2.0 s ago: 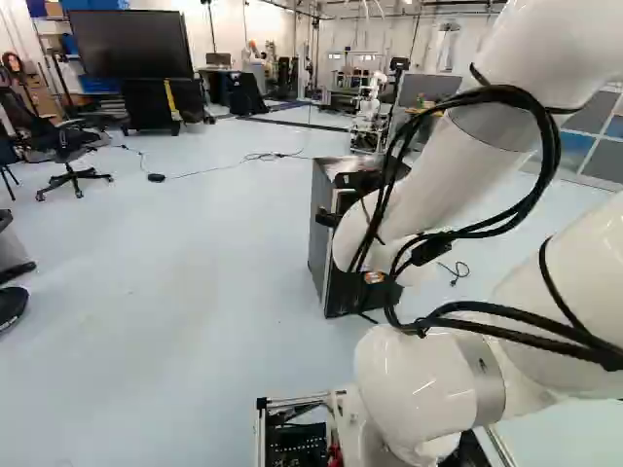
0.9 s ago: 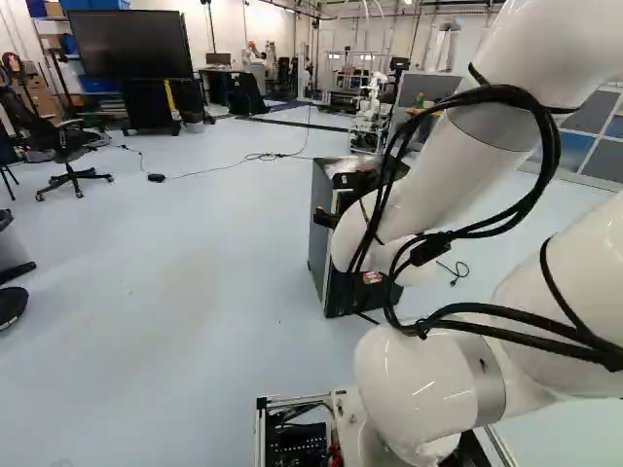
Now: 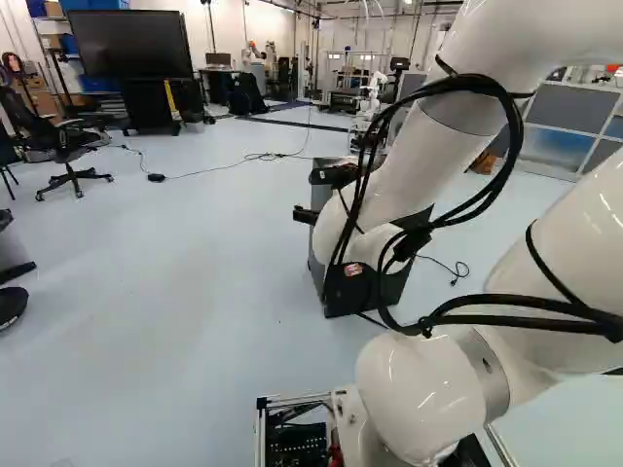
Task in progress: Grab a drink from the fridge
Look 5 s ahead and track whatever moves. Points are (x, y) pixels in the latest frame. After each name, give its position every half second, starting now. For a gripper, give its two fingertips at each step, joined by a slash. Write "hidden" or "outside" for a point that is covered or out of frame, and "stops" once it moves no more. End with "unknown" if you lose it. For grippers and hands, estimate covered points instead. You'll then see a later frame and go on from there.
robot gripper: (295, 212)/(350, 214) (286, 205)/(340, 208) (288, 201)/(338, 207) (290, 197)/(337, 205) (293, 194)/(337, 205) (306, 196)/(340, 211) (319, 200)/(344, 218) (325, 206)/(345, 224) (324, 210)/(343, 229) stops

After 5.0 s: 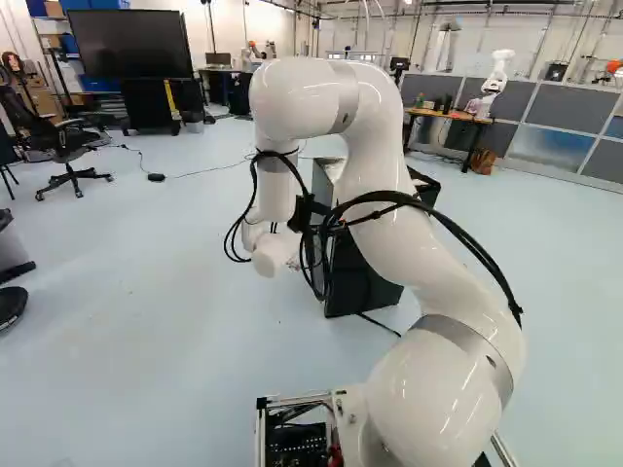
robot gripper: (322, 211)/(340, 229) (326, 209)/(344, 227) (331, 207)/(349, 225) (334, 206)/(352, 223) (336, 205)/(354, 223) (338, 204)/(356, 221) (342, 201)/(359, 218) (344, 200)/(362, 217) (345, 200)/(362, 217) (348, 205)/(366, 222) (353, 210)/(371, 229)

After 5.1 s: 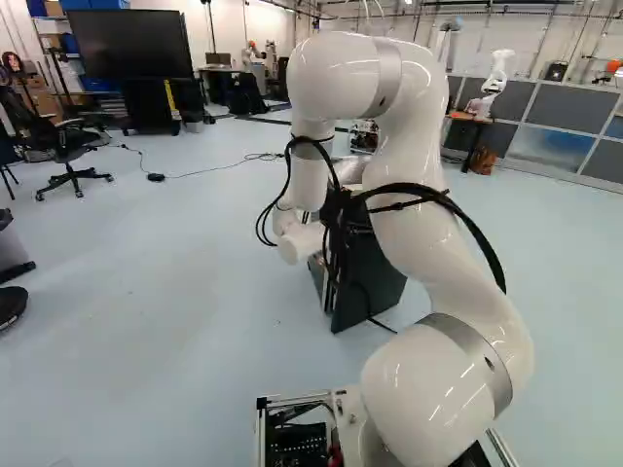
black mini fridge door: (381, 257) (385, 262) (394, 267) (405, 272) (412, 275) (418, 276) (419, 276) (420, 276) (422, 277) (429, 278) (440, 278)
robot gripper: (354, 211)/(372, 231) (366, 225)/(385, 246) (383, 242)/(402, 265) (400, 256)/(420, 282) (408, 257)/(428, 284) (410, 251)/(430, 278) (415, 247)/(432, 275) (420, 244)/(433, 272) (429, 241)/(440, 269) (440, 238)/(453, 265) (454, 233)/(467, 258)

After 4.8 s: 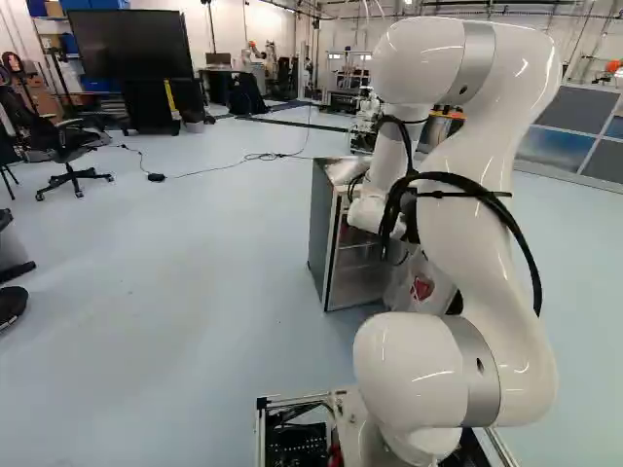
black mini fridge door: (435, 278) (447, 278) (459, 277) (469, 274) stops
robot gripper: (448, 235)/(461, 262) (462, 229)/(477, 253) (475, 222)/(490, 245) (485, 217)/(499, 239) (486, 213)/(502, 234) (480, 209)/(497, 230) (472, 205)/(493, 226) (464, 201)/(491, 220) (454, 197)/(490, 214) (438, 197)/(483, 210) (418, 200)/(469, 209)

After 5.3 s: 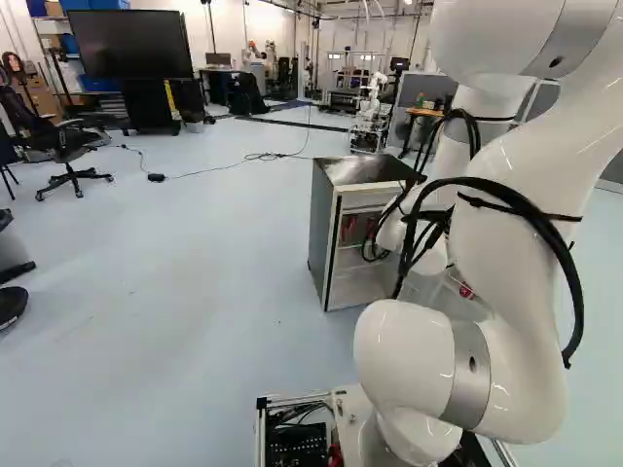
robot gripper: (402, 204)/(457, 210) (379, 213)/(435, 217) (364, 223)/(419, 225) (359, 229)/(411, 231) (357, 232)/(407, 234) (354, 236)/(404, 237) (353, 238)/(400, 239) (353, 239)/(398, 239) stops

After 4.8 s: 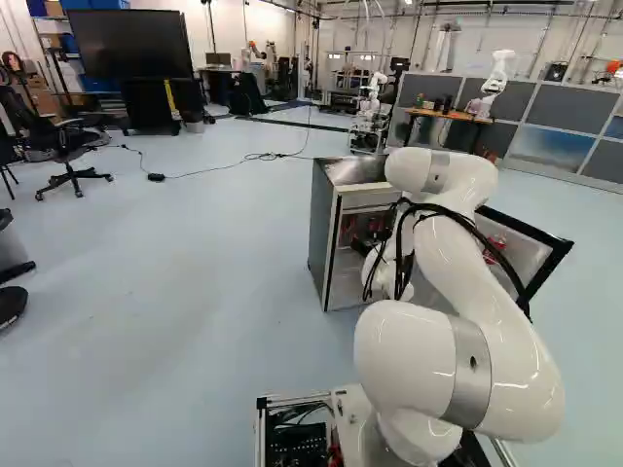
robot gripper: (352, 240)/(393, 239) (354, 240)/(393, 239) (355, 238)/(393, 237) (357, 237)/(393, 236) (357, 236)/(392, 235) (356, 234)/(390, 233) (356, 233)/(389, 232) (357, 232)/(387, 231) (360, 231)/(385, 230) (364, 230)/(380, 229) (365, 227)/(381, 226)

